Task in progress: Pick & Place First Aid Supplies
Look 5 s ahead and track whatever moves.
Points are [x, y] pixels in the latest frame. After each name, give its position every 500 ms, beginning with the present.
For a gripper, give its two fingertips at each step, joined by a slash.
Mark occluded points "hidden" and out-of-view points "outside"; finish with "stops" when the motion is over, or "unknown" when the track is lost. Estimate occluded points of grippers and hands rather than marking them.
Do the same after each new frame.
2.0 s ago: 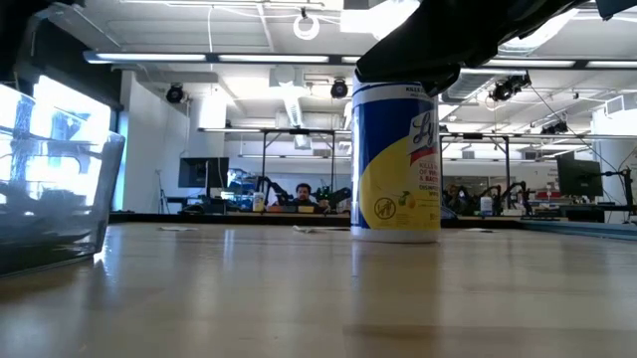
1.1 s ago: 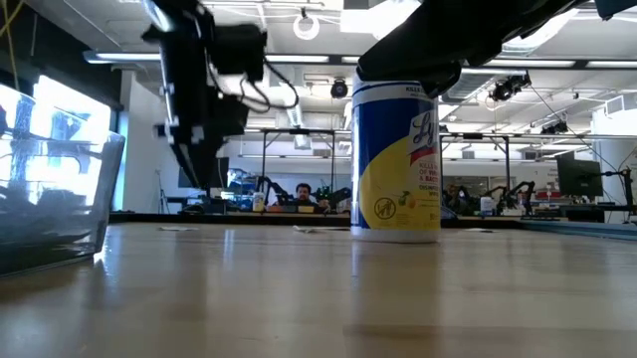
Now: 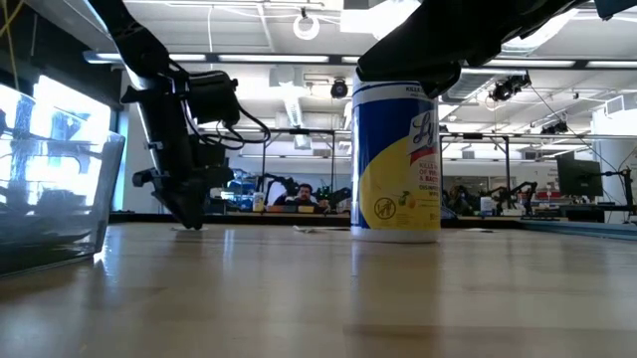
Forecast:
small flat white packet: [188, 229] [187, 228] [189, 228] [196, 223] [146, 160] hidden hidden hidden hidden hidden hidden
robot's left gripper: [191, 220]/[198, 222] [199, 209]/[206, 210] [191, 219]/[203, 221] [196, 219]/[198, 220] [194, 147]/[194, 147] outside outside outside outside outside outside
robot's right gripper: [359, 68]/[358, 74] [359, 69]/[358, 74] [359, 69]/[358, 74] [359, 69]/[358, 74] [359, 71]/[358, 76] [359, 72]/[358, 76] [353, 79]/[352, 82] stops

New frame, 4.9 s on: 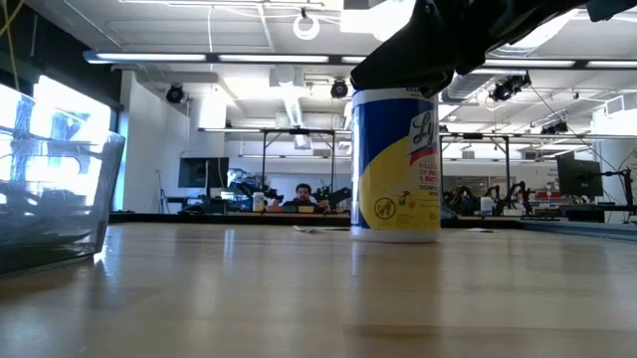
robot's left gripper: outside [17, 83]/outside [263, 120]/[266, 121] [304, 175]/[311, 177] [314, 207]/[321, 210] [313, 223]/[318, 228] [315, 224]/[315, 224] [315, 143]/[315, 143] [304, 199]/[309, 201] [301, 220]/[309, 224] [306, 219]/[307, 219]
robot's right gripper: [352, 80]/[351, 84] [352, 80]/[351, 84] [373, 53]/[371, 57] [377, 45]/[375, 50] [377, 47]/[375, 52] [376, 45]/[374, 50] [377, 45]/[374, 50] [377, 46]/[375, 51] stops

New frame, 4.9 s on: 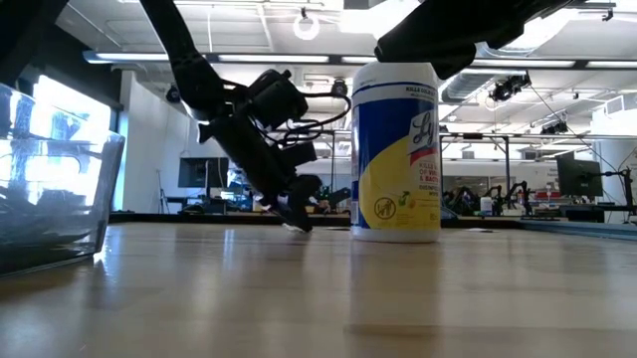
small flat white packet: [298, 229] [303, 230] [303, 230] [302, 229] [304, 229] [306, 230] [312, 211] [247, 132] hidden hidden hidden
robot's left gripper: [304, 223]/[305, 223] [317, 160]/[317, 160] [304, 187]/[309, 189] [305, 223]/[311, 227] [307, 228]/[307, 228] [307, 223]/[307, 223] [315, 202]/[315, 202] [280, 132]/[280, 132] outside outside outside

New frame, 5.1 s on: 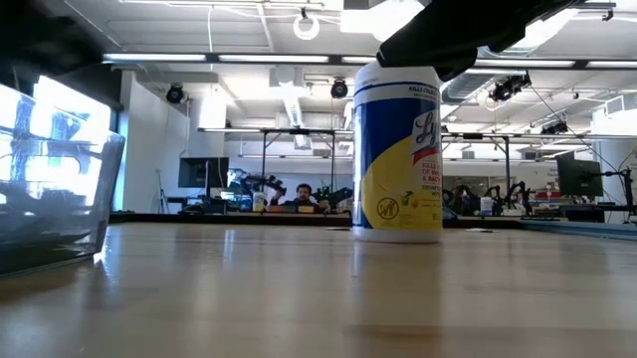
small flat white packet: [338, 229] [338, 229] [338, 229] [338, 229] [338, 228] [338, 228] [335, 228] [329, 229] [308, 229] [286, 230] [286, 230]
robot's left gripper: [4, 110]/outside [283, 117]/[280, 115] [304, 185]/[310, 183] [318, 198]/[329, 197] [313, 205]/[326, 206] [314, 209]/[324, 210] [317, 221]/[325, 222] [296, 228]/[305, 230] [267, 218]/[274, 222] [283, 209]/[288, 216] [293, 225]/[300, 232]

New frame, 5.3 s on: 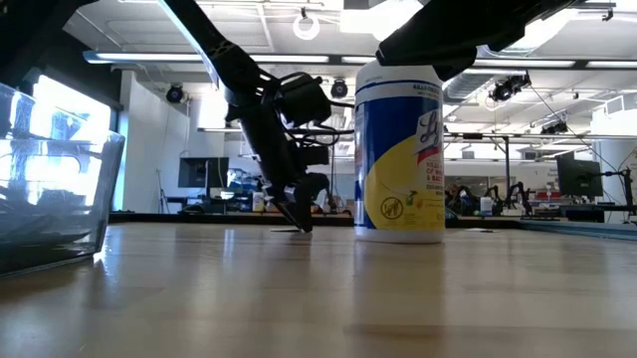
small flat white packet: [286, 230] [282, 230] [281, 229] [283, 227] [285, 224] [282, 222] [272, 196] [145, 144] hidden hidden hidden
robot's left gripper: [293, 229]/[299, 233] [291, 213]/[297, 216] [281, 225]/[286, 231] [282, 232]/[284, 233] [286, 225]/[286, 225] [285, 207]/[285, 207] [288, 181]/[288, 181] [199, 96]/[199, 96] outside outside outside
robot's right gripper: [379, 54]/[377, 59] [380, 54]/[378, 59] [381, 56]/[378, 61] [380, 56]/[378, 61] [380, 56]/[378, 61] [380, 56]/[378, 61] [380, 56]/[378, 60] [380, 56]/[378, 61] [376, 64]/[374, 68] [375, 66]/[373, 70] [432, 72]/[431, 74]

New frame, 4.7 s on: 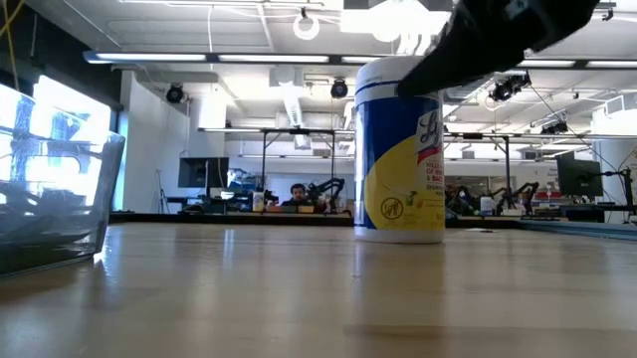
robot's left gripper: outside [66, 45]/[52, 37] outside outside outside outside outside outside outside outside outside
robot's right gripper: [389, 90]/[388, 91] [447, 37]/[446, 40] [458, 24]/[458, 25] [461, 134]/[462, 134] [475, 199]/[482, 199] [484, 227]/[494, 226] [485, 231]/[493, 229] [480, 230]/[486, 229] [482, 230]/[484, 229] [477, 215]/[477, 215] [476, 213]/[479, 212]

